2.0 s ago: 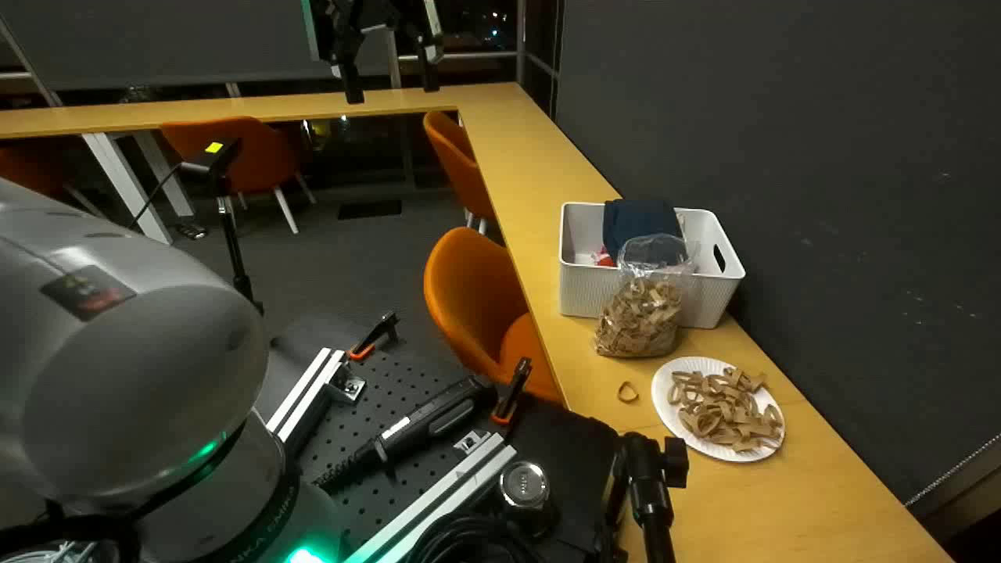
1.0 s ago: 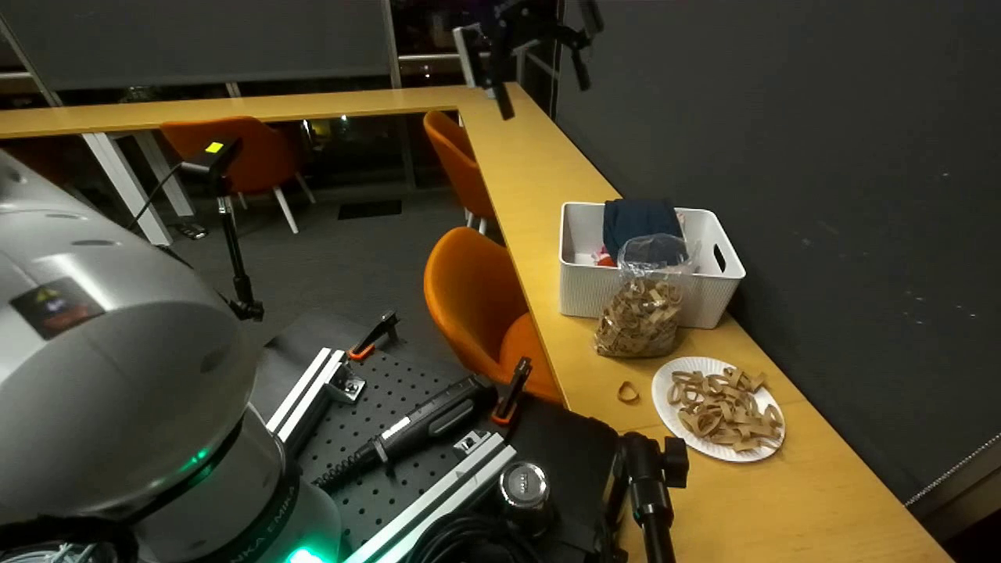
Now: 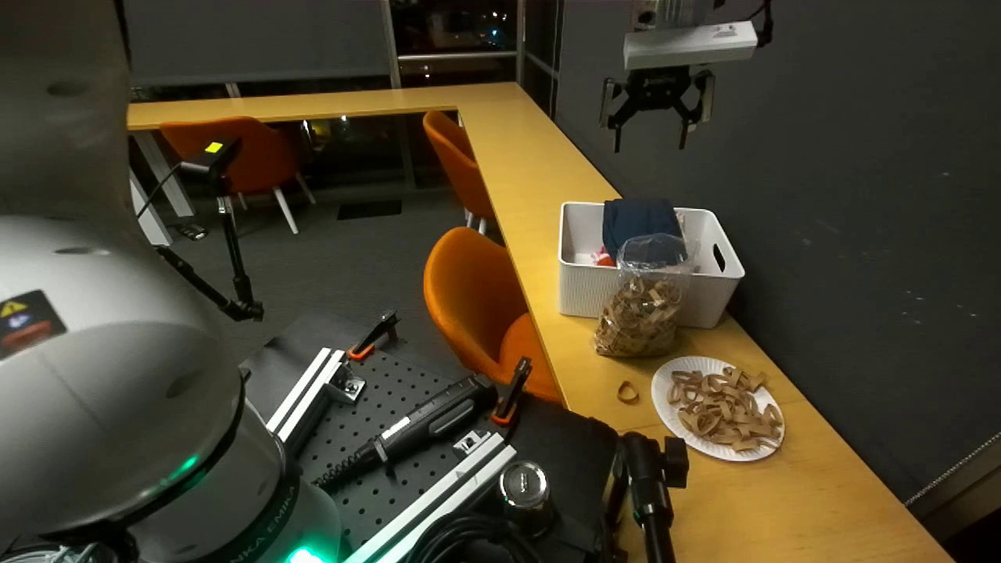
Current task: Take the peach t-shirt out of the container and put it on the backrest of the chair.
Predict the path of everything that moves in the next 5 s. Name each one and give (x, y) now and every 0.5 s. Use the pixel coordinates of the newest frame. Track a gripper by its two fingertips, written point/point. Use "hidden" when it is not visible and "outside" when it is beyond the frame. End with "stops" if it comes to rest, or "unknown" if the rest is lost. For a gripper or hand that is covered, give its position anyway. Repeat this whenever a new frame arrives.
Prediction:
gripper: (679, 148)/(621, 152) (661, 196)/(611, 199) (664, 209)/(615, 214) (662, 215)/(618, 226) (660, 214)/(624, 230) (666, 243)/(632, 259) (674, 258)/(642, 275) (674, 265)/(655, 276) (663, 268)/(662, 269) (661, 250)/(660, 250) (660, 223)/(659, 223)

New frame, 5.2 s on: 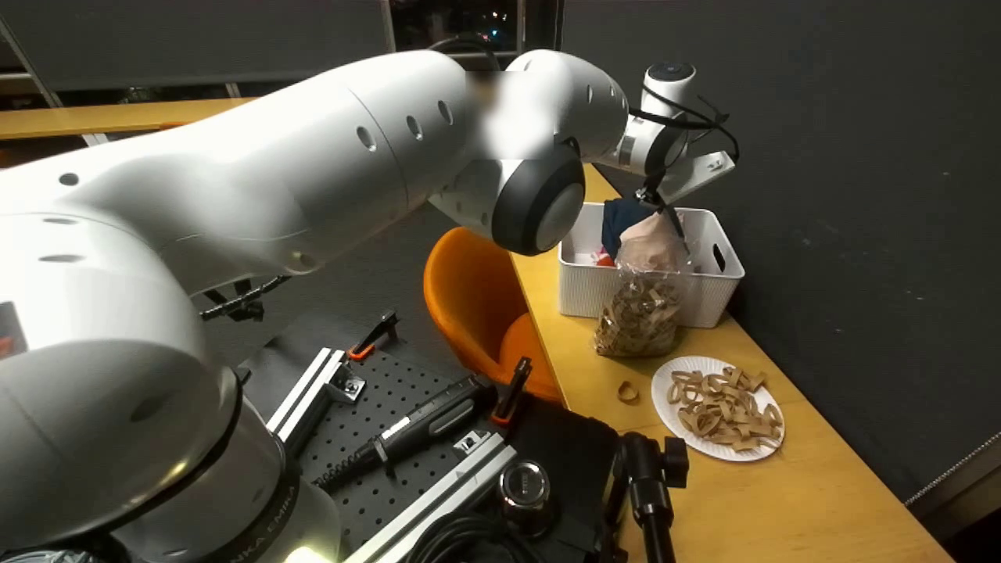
peach t-shirt: (652, 258) (656, 236) (645, 200) (576, 155) (549, 146) (513, 190) (484, 249) (479, 296) (469, 294) (454, 285) (444, 285)
gripper: (662, 211)/(661, 211) (675, 174)/(674, 174) (647, 127)/(646, 128) (591, 70)/(590, 70) (552, 58)/(551, 58) (512, 117)/(511, 117) (488, 181)/(487, 182) (467, 257)/(466, 257) (456, 232)/(455, 232) (420, 232)/(419, 232) (398, 238)/(397, 238)

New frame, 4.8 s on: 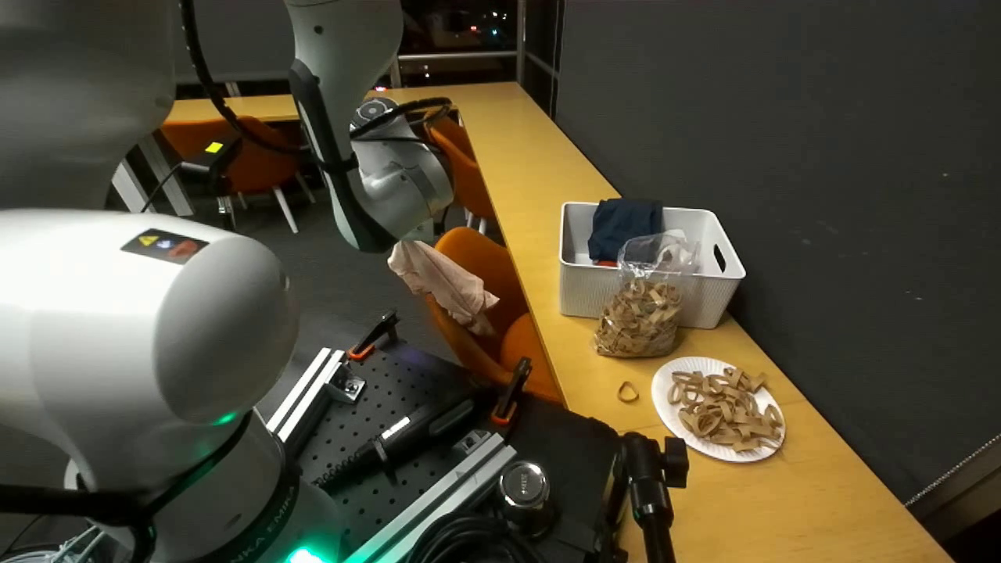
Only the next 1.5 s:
peach t-shirt: (444, 283) (444, 289) (445, 298) (446, 305)
gripper: (403, 234)/(402, 234) (396, 244)/(394, 244) (399, 239)/(382, 239) (426, 237)/(388, 236)

